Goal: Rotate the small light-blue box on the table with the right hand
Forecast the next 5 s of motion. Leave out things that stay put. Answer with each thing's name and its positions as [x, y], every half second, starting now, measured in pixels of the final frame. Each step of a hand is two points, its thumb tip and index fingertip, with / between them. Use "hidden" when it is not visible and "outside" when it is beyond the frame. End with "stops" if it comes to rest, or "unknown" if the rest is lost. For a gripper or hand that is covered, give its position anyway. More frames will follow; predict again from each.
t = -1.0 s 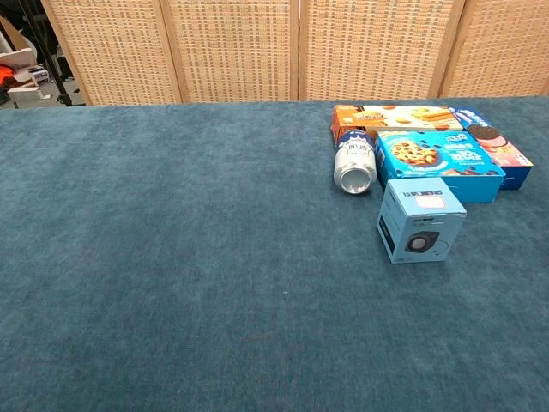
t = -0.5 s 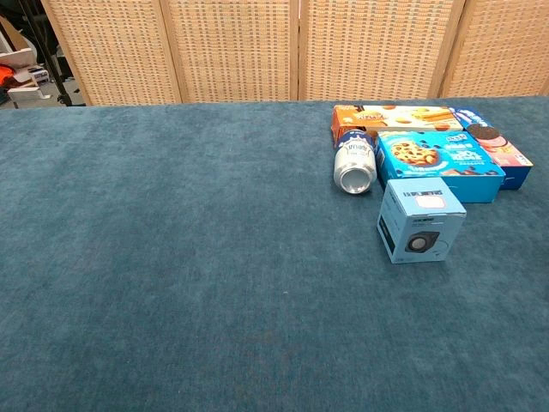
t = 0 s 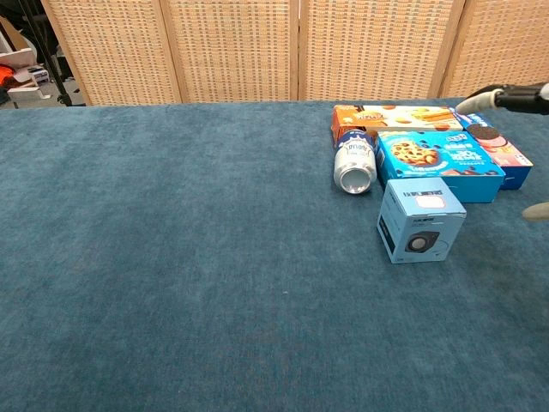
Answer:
small light-blue speaker box: [419, 220] [419, 220] [419, 220] [423, 219] [413, 209] [438, 235] [454, 240] [462, 231] stops
right robot hand: [523, 214]/[456, 110] [451, 239]/[385, 156] [413, 245]/[361, 174] [414, 244]/[383, 194] [404, 227]/[378, 176] [438, 245]/[411, 195] [480, 255]/[440, 190] [515, 252]/[454, 168] [507, 243]/[427, 164] [492, 247]/[406, 175] [482, 252]/[405, 193]

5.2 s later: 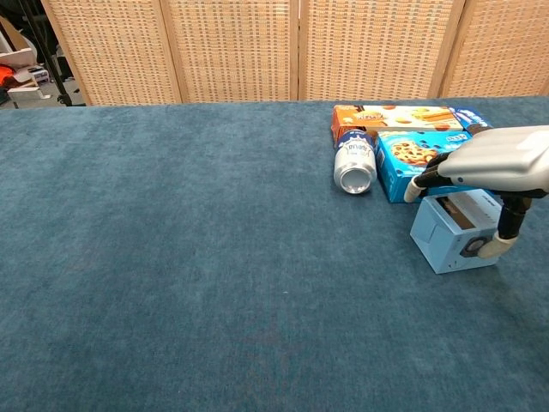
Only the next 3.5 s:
small light-blue speaker box: [462, 231] [462, 230] [455, 190] [503, 168] [483, 206] [472, 225] [485, 233] [493, 237]
right robot hand: [479, 254]/[407, 200] [473, 252]/[419, 209] [467, 211]/[423, 154] [514, 176]/[474, 121] [490, 216]/[461, 163] [478, 239]/[453, 183] [492, 226]/[471, 156] outside

